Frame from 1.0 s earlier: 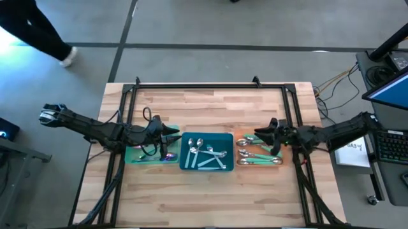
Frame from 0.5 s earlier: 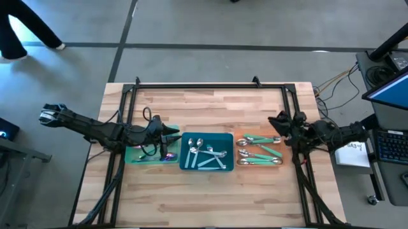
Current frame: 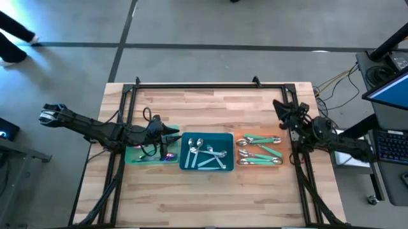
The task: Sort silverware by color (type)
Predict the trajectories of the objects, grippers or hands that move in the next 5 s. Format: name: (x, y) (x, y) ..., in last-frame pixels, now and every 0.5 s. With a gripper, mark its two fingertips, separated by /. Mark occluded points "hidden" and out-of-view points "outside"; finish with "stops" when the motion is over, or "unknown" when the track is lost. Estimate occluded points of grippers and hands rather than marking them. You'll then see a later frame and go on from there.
robot's left gripper: (180, 131)/(181, 136) (180, 131)/(181, 135) (181, 132)/(183, 137) (174, 131)/(175, 136) (166, 126)/(167, 131) (162, 122)/(163, 127) (157, 116)/(159, 120) (154, 109)/(157, 112) (145, 98)/(148, 100) stops
robot's right gripper: (268, 105)/(268, 103) (279, 90)/(281, 89) stops

